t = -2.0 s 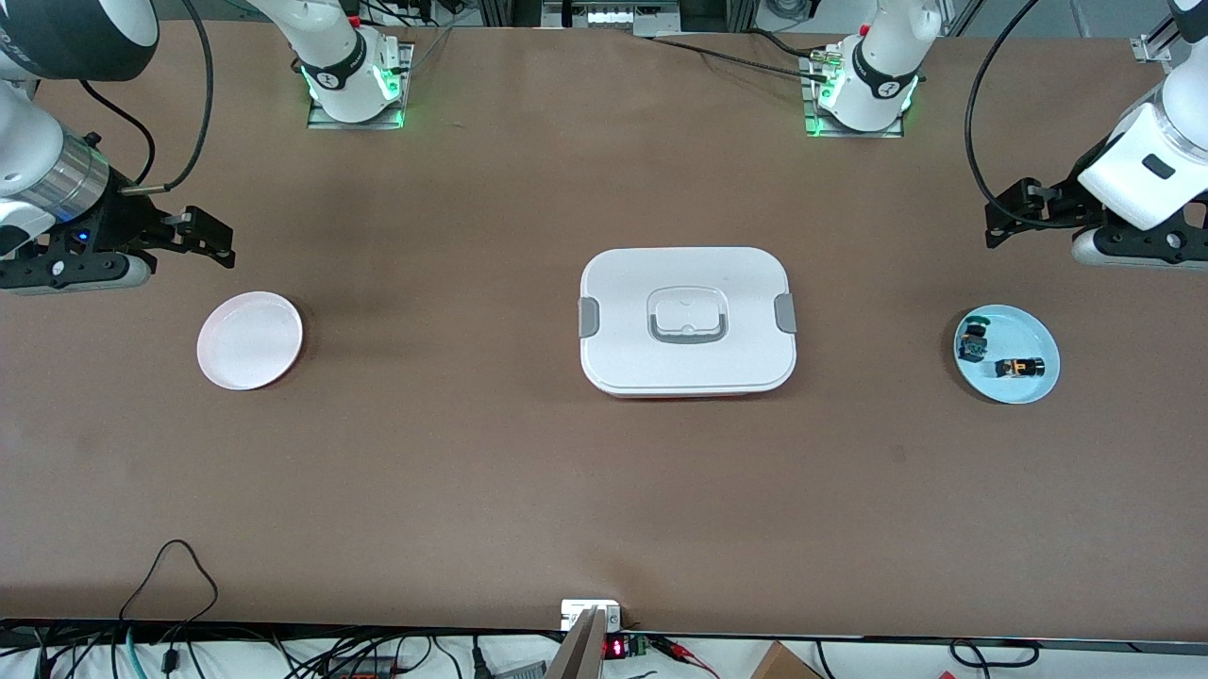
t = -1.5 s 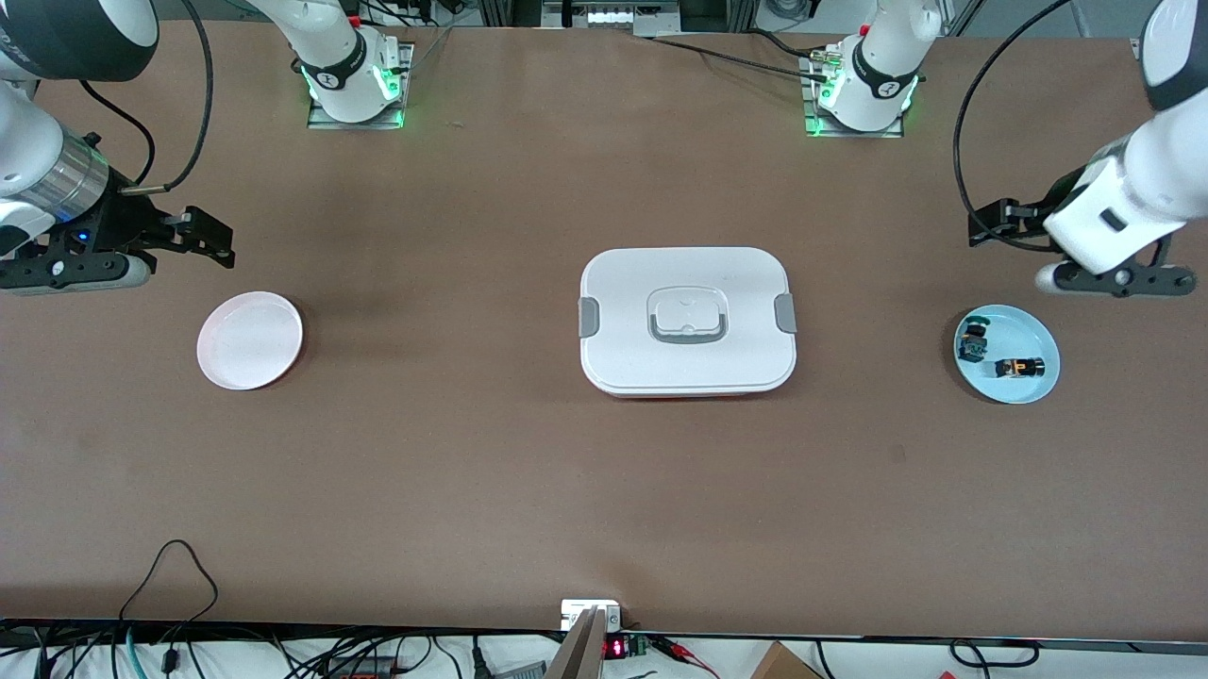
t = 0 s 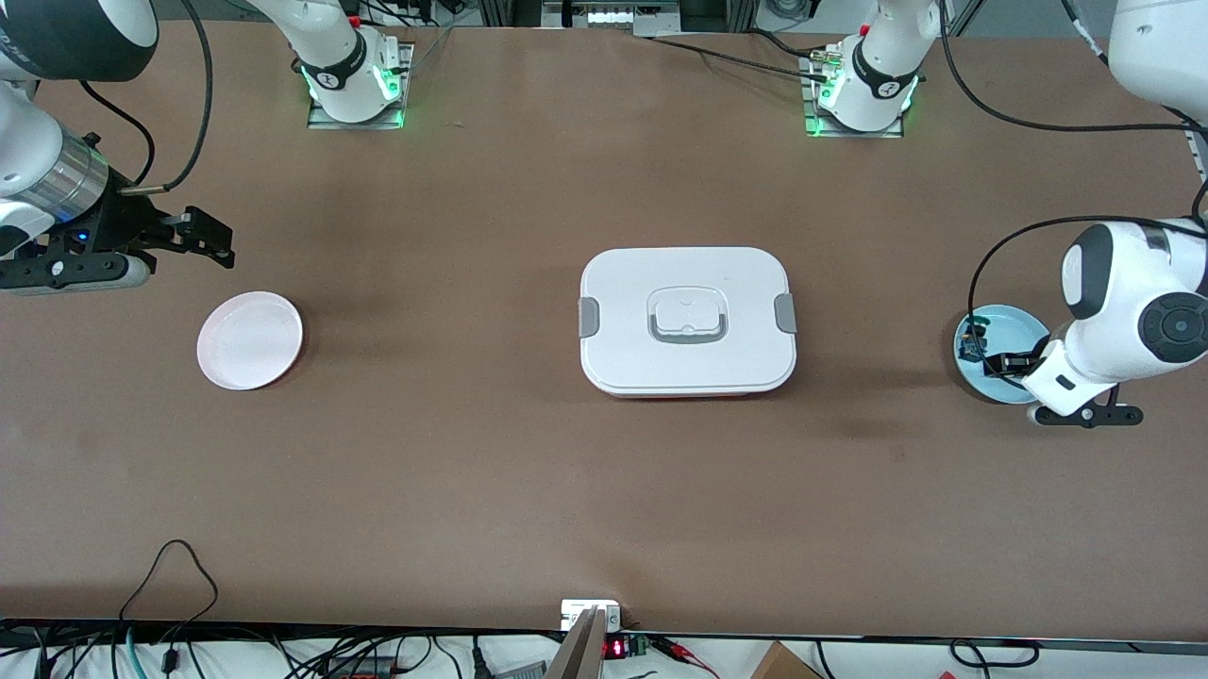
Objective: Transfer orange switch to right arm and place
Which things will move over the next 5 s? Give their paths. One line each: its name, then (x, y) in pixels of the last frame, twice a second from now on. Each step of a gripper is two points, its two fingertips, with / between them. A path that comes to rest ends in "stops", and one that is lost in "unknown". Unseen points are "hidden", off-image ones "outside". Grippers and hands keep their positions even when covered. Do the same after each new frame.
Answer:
orange and black switch: (1019, 368) (1019, 368) (1019, 368) (1019, 368) (1019, 368) (1029, 354) (992, 330) (905, 316) (806, 317) (713, 316) (649, 296)
robot's left gripper: (993, 370)/(1054, 369) (990, 375)/(1045, 378) (1000, 370)/(1055, 371) (993, 369)/(1046, 371) (991, 371)/(1031, 372) (1011, 366)/(1051, 373) (985, 332)/(1023, 344) (893, 308)/(908, 341) (792, 299)/(784, 344) (703, 286)/(692, 336) (623, 258)/(614, 307)
robot's right gripper: (157, 266)/(228, 261) (157, 266)/(227, 261) (157, 266)/(227, 261) (157, 266)/(227, 261) (157, 266)/(227, 261) (154, 267)/(225, 262) (166, 279)/(237, 272) (219, 286)/(285, 271) (330, 256)/(378, 231) (450, 261)/(466, 239) (542, 268)/(553, 256)

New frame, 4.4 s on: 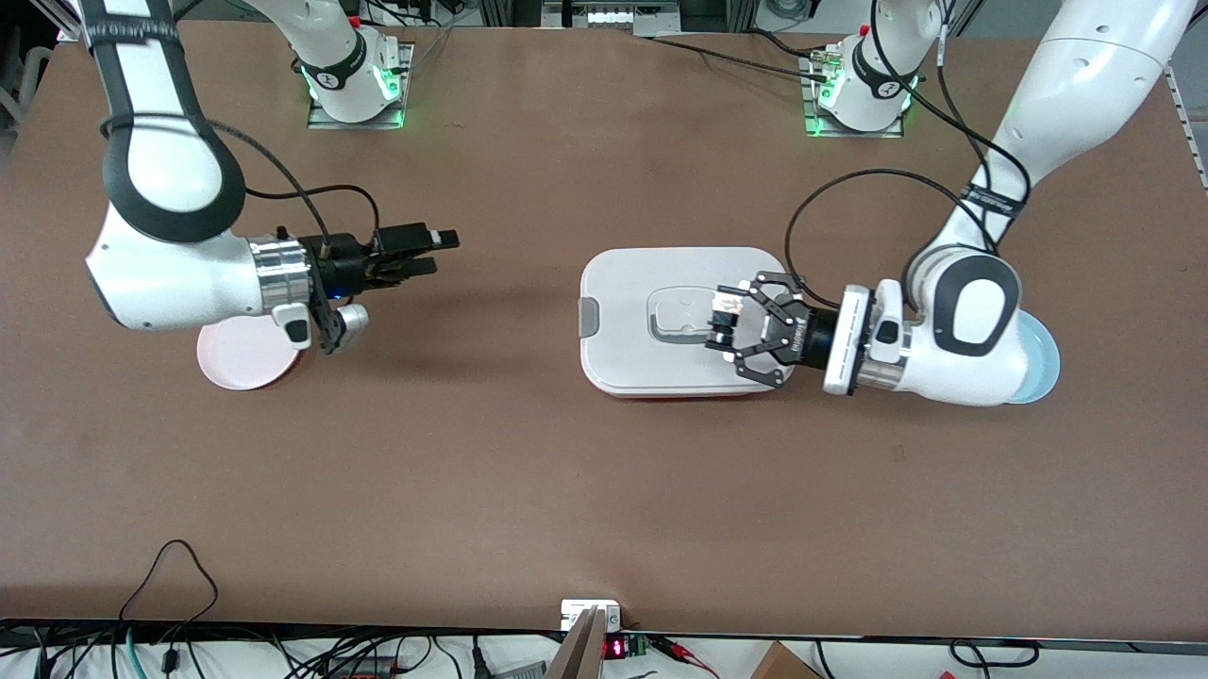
orange and black switch: (723, 319) (660, 299) (596, 280) (572, 272) (572, 274) (572, 274) (568, 274) (530, 277) (411, 260) (273, 251) (259, 275)
robot's left gripper: (716, 292)/(706, 341) (638, 261)/(628, 309) (586, 250)/(578, 299) (562, 244)/(557, 294) (563, 246)/(558, 296) (563, 246)/(558, 296) (572, 241)/(567, 305) (589, 241)/(583, 307) (679, 252)/(665, 318) (723, 256)/(716, 316) (773, 247)/(785, 300)
robot's right gripper: (436, 262)/(456, 238) (528, 267)/(537, 255) (573, 260)/(585, 245) (567, 260)/(579, 238) (576, 257)/(584, 244) (579, 255)/(584, 248) (576, 258)/(581, 251) (536, 261)/(538, 253) (424, 246)/(427, 235) (266, 235)/(280, 225) (199, 283)/(219, 278)

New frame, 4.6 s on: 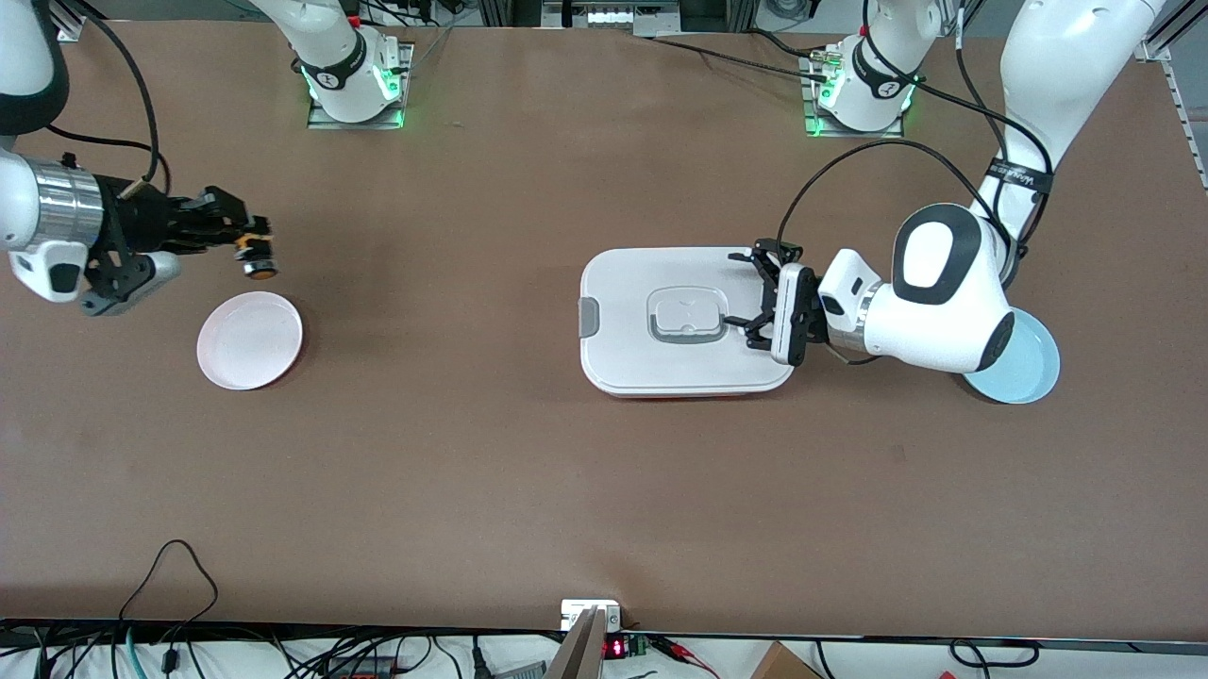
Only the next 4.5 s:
orange and black switch: (255, 251) (260, 278) (265, 305) (270, 333) stops
robot's left gripper: (729, 258)/(724, 316) (783, 244)/(798, 296) (867, 232)/(917, 266) (937, 271)/(1008, 277) (985, 258)/(1058, 254) stops
robot's right gripper: (249, 237)/(264, 227) (205, 290)/(225, 286) (261, 315)/(278, 312) (262, 321)/(279, 318) (267, 326)/(284, 324) (235, 324)/(280, 319) (209, 285)/(269, 278) (142, 256)/(215, 247) (179, 221)/(244, 206) (166, 222)/(233, 209)

